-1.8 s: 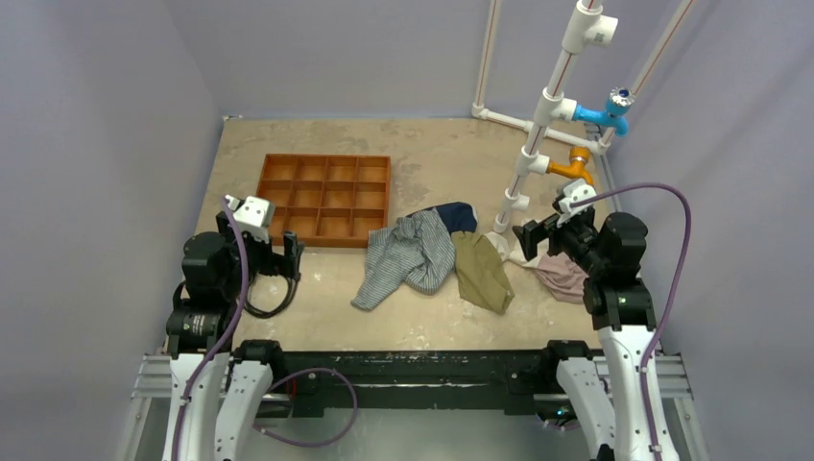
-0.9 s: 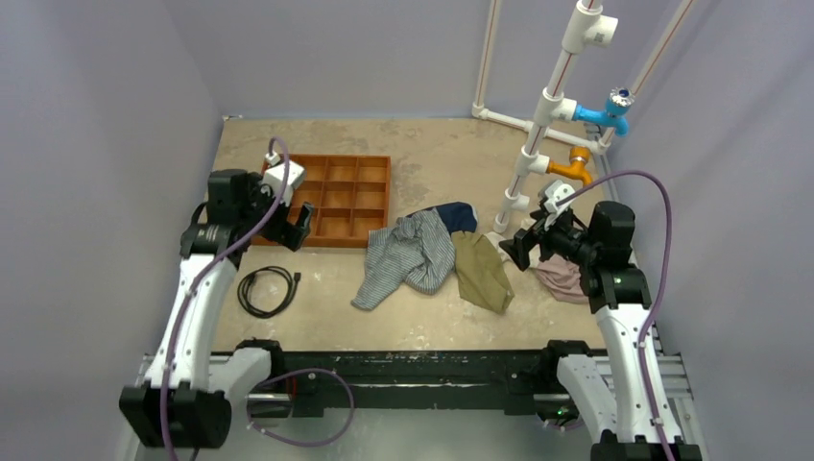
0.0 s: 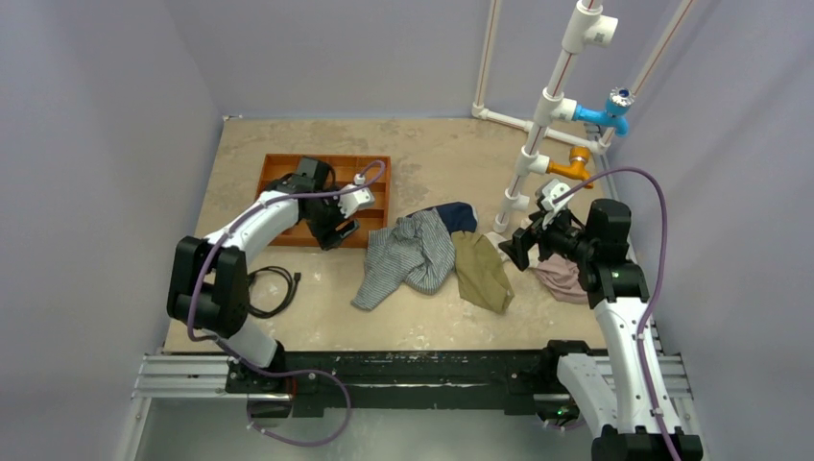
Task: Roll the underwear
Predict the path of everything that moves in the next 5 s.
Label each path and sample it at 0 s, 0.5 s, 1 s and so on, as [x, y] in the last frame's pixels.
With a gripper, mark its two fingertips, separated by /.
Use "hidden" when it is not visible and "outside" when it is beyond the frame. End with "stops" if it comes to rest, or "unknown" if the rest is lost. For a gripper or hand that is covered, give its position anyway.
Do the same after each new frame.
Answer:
orange compartment tray: [323, 200] [303, 204] [275, 219] [273, 213] [271, 207] [269, 200] [268, 194] [266, 188] stops
coiled black cable: [267, 292] [267, 292] [286, 327] [284, 325] [283, 322] [281, 319] [279, 316] [277, 313] [256, 304] [233, 295] [210, 285]
robot's left gripper: [329, 226]/[339, 245] [335, 235]/[336, 237] [325, 231]/[325, 232] [331, 201]/[332, 201] [307, 180]/[329, 183] [294, 238]/[313, 250] [277, 289]/[290, 305] [265, 303]/[267, 304] [200, 289]/[200, 289] [185, 282]/[189, 282] [185, 245]/[209, 248]
robot's right gripper: [499, 243]/[526, 217] [499, 242]/[526, 217] [500, 242]/[527, 217] [499, 246]/[524, 221] [500, 250]/[524, 223] [498, 251]/[523, 223] [492, 255]/[516, 226] [494, 252]/[518, 224] [493, 250]/[518, 224] [493, 250]/[518, 225] [484, 259]/[504, 228]

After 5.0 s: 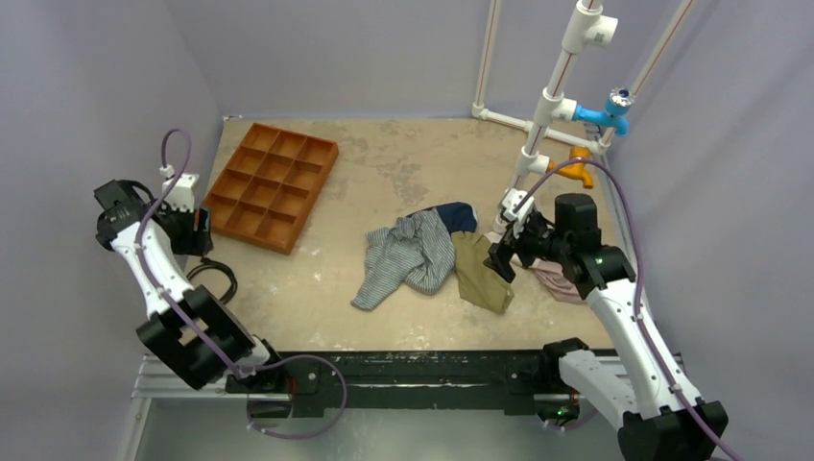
grey striped underwear: [406, 255] [406, 255] [406, 255] [406, 257] [390, 251] [359, 249] [355, 251] [355, 252] [360, 247] [350, 248] [329, 253]
navy underwear: [445, 223] [445, 223] [445, 223] [445, 223] [438, 223] [407, 226] [401, 226] [401, 225] [403, 217] [418, 199] [441, 174]
olive underwear: [482, 273] [482, 273] [482, 273] [482, 273] [481, 273] [458, 248] [454, 246] [454, 246] [452, 242] [461, 223] [477, 192]
robot's left gripper: [187, 242]/[212, 246] [283, 231]/[308, 255] [338, 238]/[355, 266] [363, 265]/[371, 279] [343, 250]/[343, 250] [305, 228]/[305, 228] [313, 231]/[313, 231] [316, 232]/[316, 232] [315, 232]/[315, 232] [311, 223]/[311, 223] [321, 215]/[321, 215]
robot's right gripper: [483, 260]/[503, 229] [471, 275]/[487, 240] [464, 279]/[477, 245] [466, 279]/[480, 247] [460, 278]/[473, 246] [434, 238]/[442, 223] [426, 238]/[443, 213] [413, 241]/[431, 219] [426, 226]/[427, 225] [451, 195]/[451, 195] [480, 157]/[481, 157]

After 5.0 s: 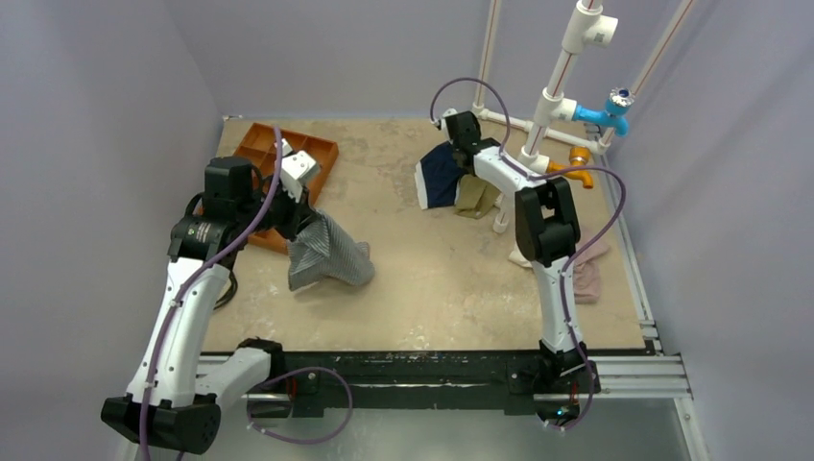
grey striped underwear: [328, 253] [357, 236] [389, 216] [391, 231] [387, 250] [387, 250] [387, 250] [387, 250] [393, 237] [440, 212] [447, 228]
white pipe stand with taps: [556, 115] [566, 119] [575, 124] stops
robot's left gripper: [320, 215]/[320, 215] [334, 204]/[334, 204] [374, 172]/[374, 172] [355, 229]/[355, 229] [330, 248]/[340, 248] [338, 208]/[353, 209] [363, 212]/[378, 213] [369, 212]/[375, 213] [371, 200]/[371, 200] [359, 168]/[365, 172] [360, 198]/[371, 203]
robot's right gripper: [480, 156]/[480, 156] [462, 166]/[486, 148] [442, 168]/[466, 148] [436, 189]/[457, 166] [411, 248]/[424, 220] [427, 239]/[446, 221] [439, 237]/[454, 224] [437, 233]/[442, 229] [438, 195]/[438, 195] [449, 199]/[450, 198] [449, 252]/[465, 223]

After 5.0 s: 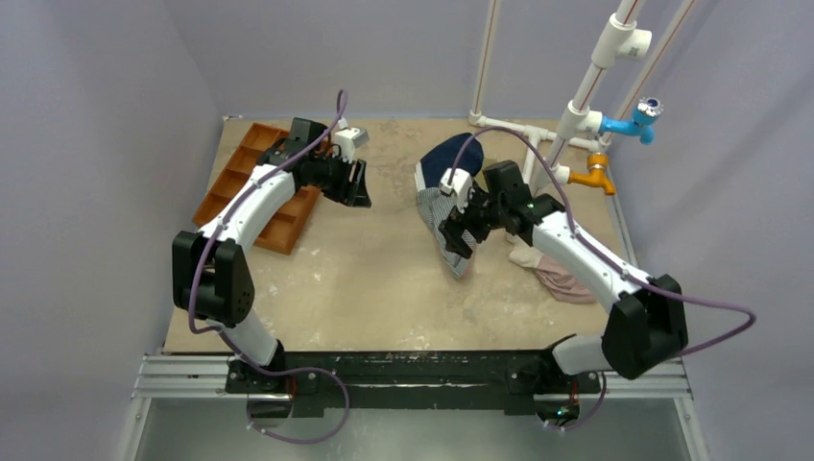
grey striped underwear: [448, 229] [448, 233] [440, 244] [429, 260] [431, 264] [434, 266] [436, 267] [438, 269] [436, 273] [429, 270] [425, 271]
robot's left gripper: [359, 198]/[370, 203] [350, 201]/[362, 207] [349, 203]/[361, 209] [362, 214]/[370, 222] [387, 250]/[392, 264] [405, 257]/[406, 272] [401, 264]/[401, 269] [402, 267]/[402, 267] [403, 247]/[403, 247] [395, 253]/[395, 253] [394, 254]/[394, 254]
robot's right gripper: [446, 248]/[462, 219] [436, 266]/[452, 243] [450, 245]/[450, 245] [437, 265]/[437, 265] [449, 257]/[449, 257] [449, 254]/[449, 254] [450, 255]/[450, 255] [450, 253]/[450, 253] [447, 260]/[455, 248] [449, 280]/[458, 267] [444, 286]/[451, 275]

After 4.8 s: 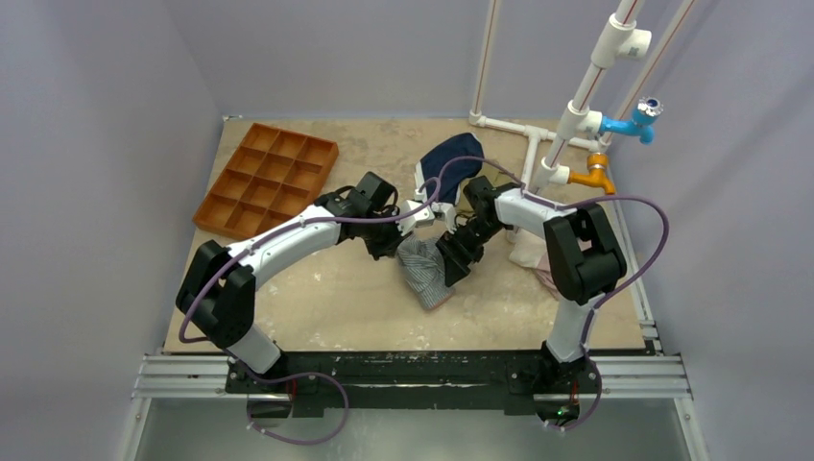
grey striped underwear: [426, 270] [424, 271] [421, 273] [417, 275] [416, 273] [417, 259] [418, 200] [400, 211] [391, 260] [389, 265] [392, 267]
robot's left gripper: [395, 254]/[395, 254] [394, 255]/[394, 255] [392, 257]/[392, 257] [392, 257]/[392, 257] [392, 256]/[392, 256] [387, 251]/[387, 251] [374, 159]/[374, 159] [369, 230]/[369, 230] [353, 316]/[354, 326] [335, 269]/[344, 289] [349, 242]/[364, 251]
robot's right gripper: [445, 285]/[454, 273] [444, 287]/[449, 277] [443, 291]/[448, 280] [437, 295]/[440, 290] [431, 290]/[433, 285] [434, 272]/[434, 272] [443, 121]/[443, 121] [452, 221]/[453, 218] [447, 283]/[452, 264] [421, 264]/[428, 247] [427, 272]/[435, 255]

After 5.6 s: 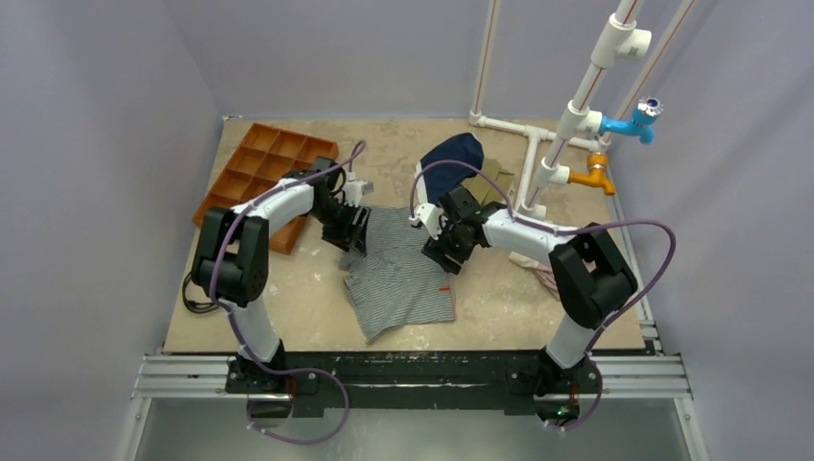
grey striped underwear: [397, 270] [398, 270] [399, 269] [399, 267] [398, 264] [397, 261] [399, 259] [407, 262] [415, 265] stops
robot's left gripper: [351, 250]/[365, 254] [344, 231]/[361, 244] [338, 257]/[351, 280] [362, 270]/[370, 298] [367, 278]/[374, 306] [382, 298]/[382, 327] [385, 294]/[383, 322] [376, 307]/[369, 334] [362, 289]/[364, 319] [363, 232]/[379, 246] [381, 240]/[397, 243]
robot's right gripper: [445, 269]/[455, 250] [444, 290]/[450, 270] [446, 309]/[448, 288] [446, 309]/[449, 288] [448, 302]/[451, 282] [450, 297]/[453, 277] [452, 295]/[455, 275] [453, 295]/[457, 275] [473, 305]/[477, 281] stops

